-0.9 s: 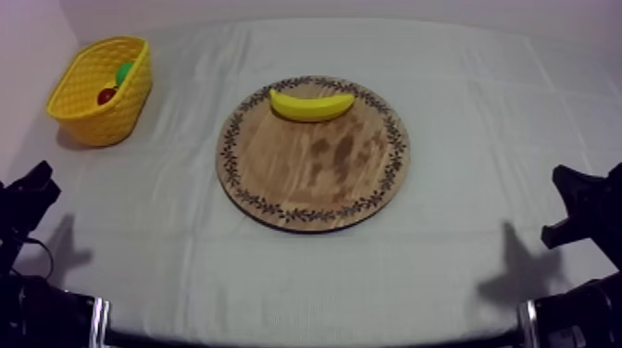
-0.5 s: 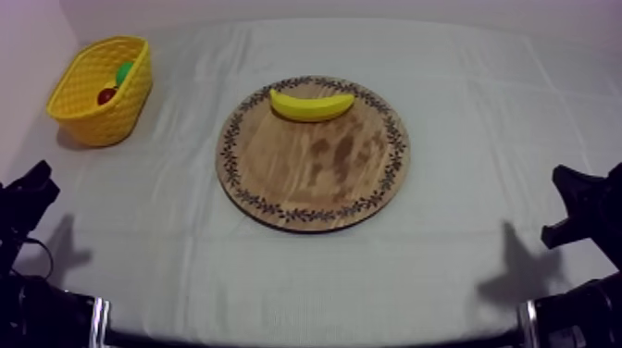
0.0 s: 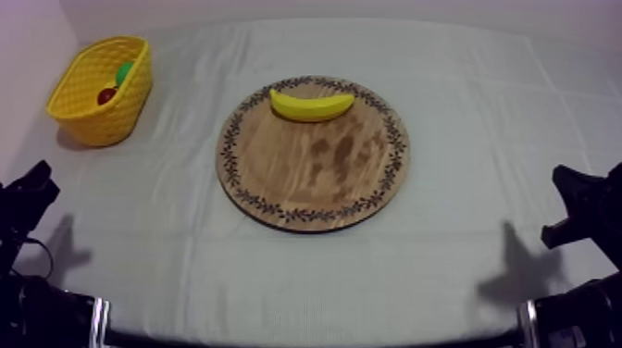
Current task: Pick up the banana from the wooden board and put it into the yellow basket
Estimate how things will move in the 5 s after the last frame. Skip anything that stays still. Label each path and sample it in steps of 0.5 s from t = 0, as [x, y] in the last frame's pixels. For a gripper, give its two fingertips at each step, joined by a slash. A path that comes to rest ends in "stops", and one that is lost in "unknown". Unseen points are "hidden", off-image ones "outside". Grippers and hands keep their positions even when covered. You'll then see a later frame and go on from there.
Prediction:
yellow banana: [311, 107] [311, 107] [311, 107] [311, 107] [311, 107] [311, 107] [311, 107] [311, 107] [311, 107] [308, 113] [294, 100]
robot's left gripper: [44, 168]/[44, 168] [44, 168]/[44, 168] [45, 165]/[45, 165] [44, 118]/[44, 118] [87, 34]/[88, 35] [200, 19]/[202, 23] [279, 26]/[283, 37] [273, 41]/[290, 87] [285, 82]/[297, 126] [296, 106]/[304, 140] [294, 102]/[299, 117]

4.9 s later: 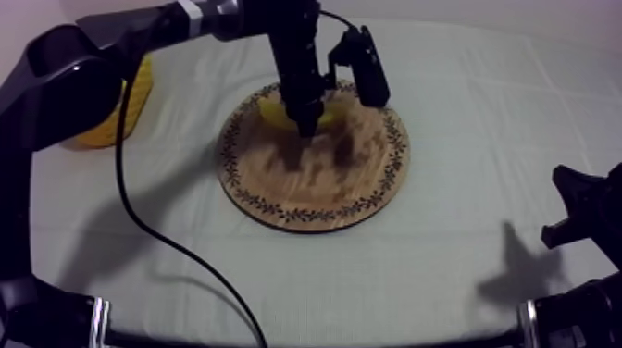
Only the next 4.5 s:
yellow banana: [303, 116] [257, 38] hidden hidden [91, 54] [94, 87] [109, 87] stops
dark red round fruit: hidden [107, 98] [107, 98] [107, 98] [107, 98] [103, 97] [96, 97] stops
robot's left gripper: [298, 107]/[303, 123] [251, 30]/[261, 44] outside outside [85, 47]/[98, 51] [60, 50]/[93, 56] [29, 7]/[46, 7] [11, 33]/[14, 33] [39, 138]/[42, 138] [62, 181]/[65, 181]

